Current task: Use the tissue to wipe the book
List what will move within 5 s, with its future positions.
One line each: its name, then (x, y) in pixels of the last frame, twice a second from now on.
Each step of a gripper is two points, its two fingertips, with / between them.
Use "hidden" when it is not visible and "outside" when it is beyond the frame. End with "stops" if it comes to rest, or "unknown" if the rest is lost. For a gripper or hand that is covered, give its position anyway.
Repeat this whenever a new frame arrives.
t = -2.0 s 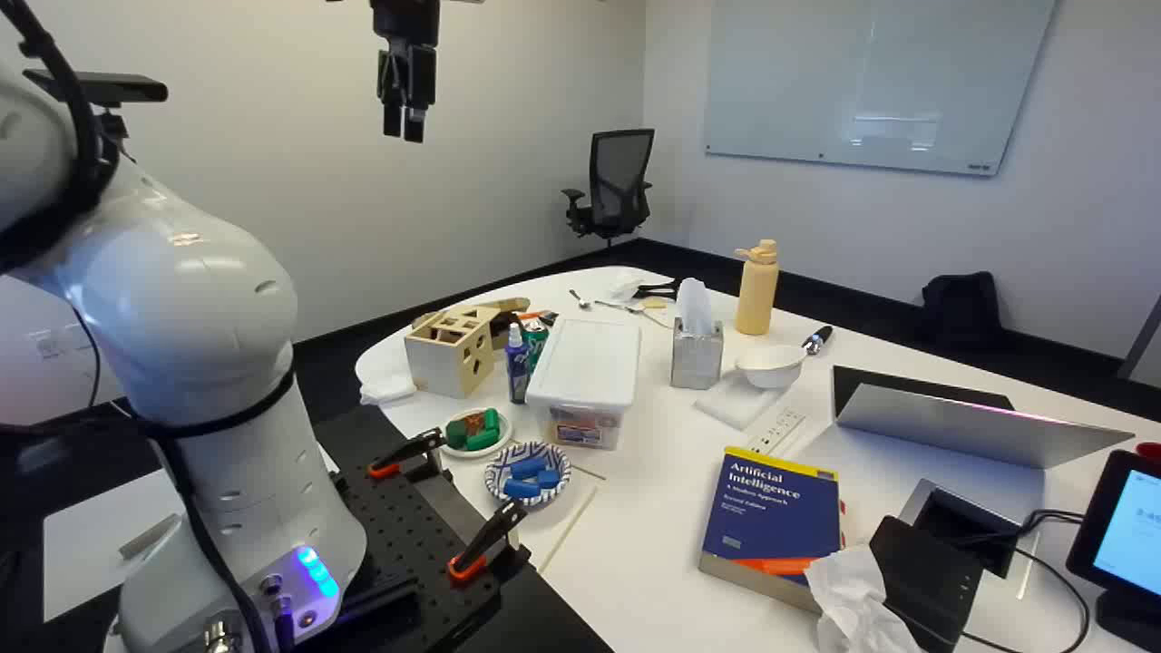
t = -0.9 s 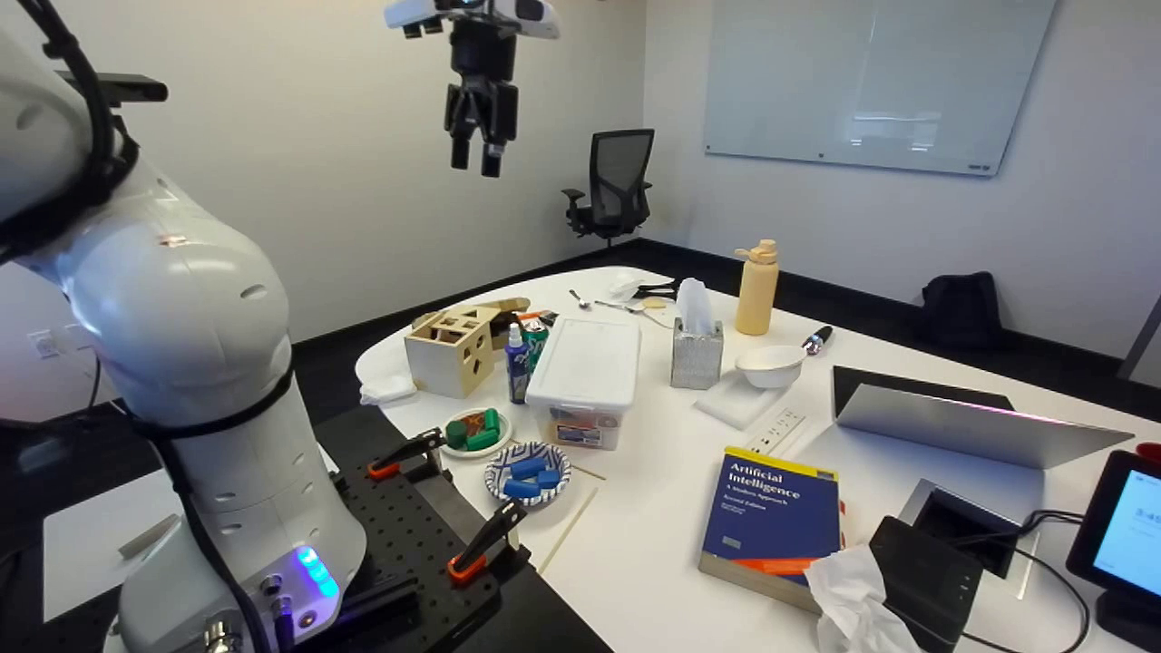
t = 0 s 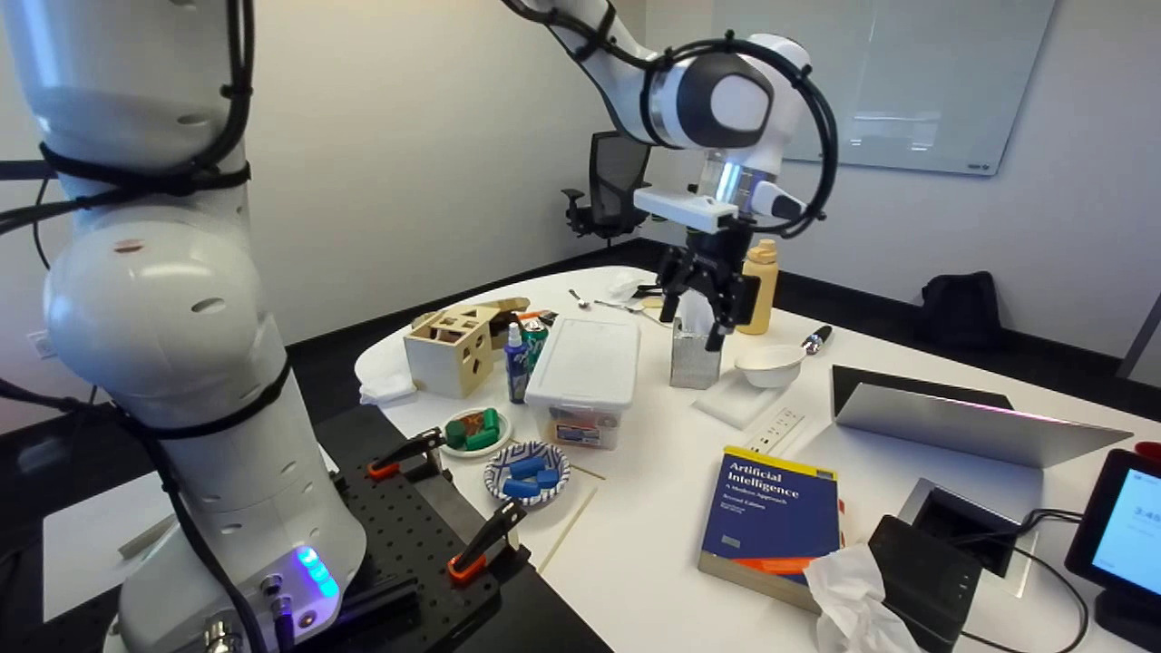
white tissue: (860, 613) (860, 613) (860, 613) (860, 613) (860, 613) (870, 593) (886, 559) (902, 525) (776, 462) (727, 471) (731, 463)
gripper: (713, 350)/(669, 324) (792, 440)/(743, 405) (829, 526)/(777, 480) (858, 587)/(808, 534) (861, 610)/(820, 561) (861, 598)/(842, 574) (869, 588)/(869, 587) (905, 488)/(904, 487) (780, 411)/(780, 411) (723, 443)/(723, 443) (738, 434)/(737, 433)

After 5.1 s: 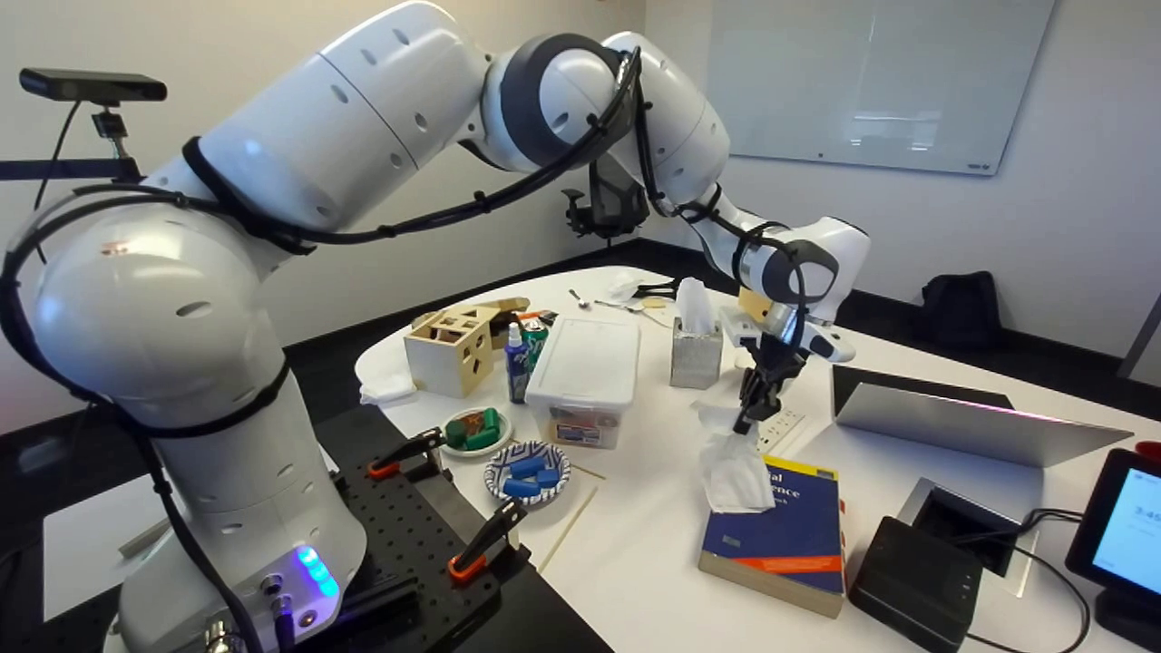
white tissue: (733, 461) (769, 454) (829, 500) (836, 517) (800, 517) (733, 530) (701, 502) (732, 494) (767, 524) (740, 507) (733, 473)
gripper: (739, 432)/(739, 432) (772, 425)/(772, 425) (845, 473)/(845, 473) (855, 496)/(855, 496) (811, 491)/(811, 491) (739, 496)/(738, 495) (696, 469)/(696, 469) (743, 461)/(743, 461) (784, 502)/(784, 502) (747, 484)/(747, 483) (731, 448)/(731, 448)

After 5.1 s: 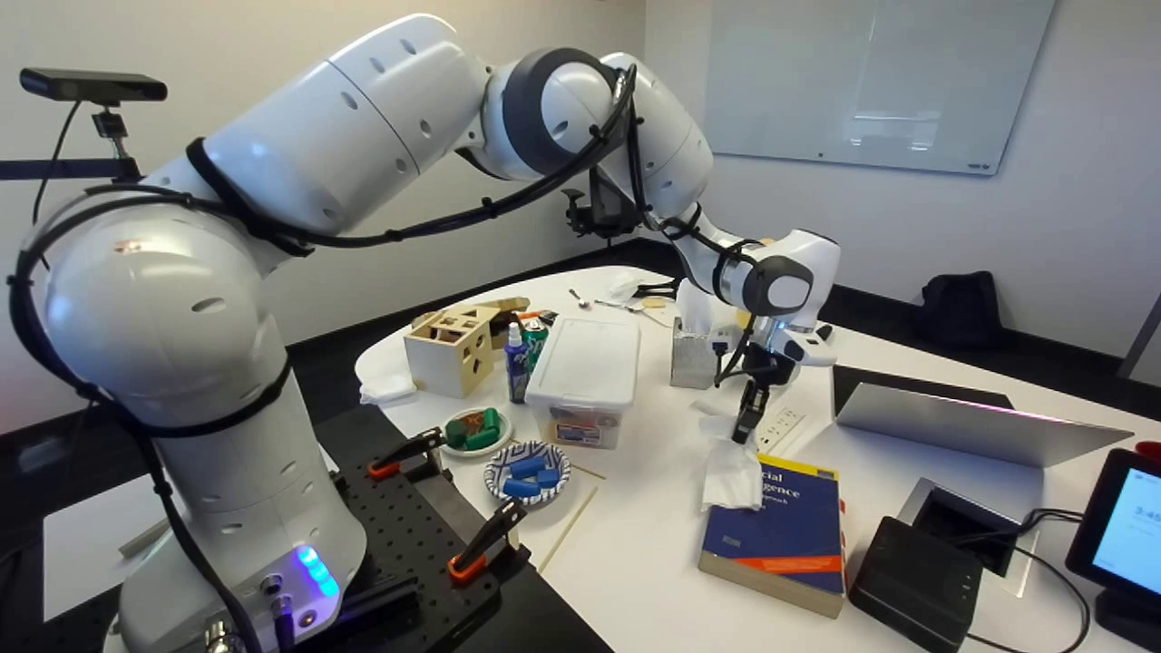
white tissue: (731, 464) (767, 484) (804, 503) (821, 516) (760, 500) (699, 484) (649, 455) (614, 436) (606, 441) (627, 457) (640, 479)
gripper: (738, 442)/(738, 441) (784, 439)/(784, 439) (843, 487)/(843, 486) (848, 508)/(848, 508) (815, 513)/(814, 513) (718, 483)/(718, 482) (664, 420)/(664, 420) (625, 406)/(625, 406) (621, 415)/(621, 415) (643, 431)/(643, 431) (657, 441)/(660, 434)

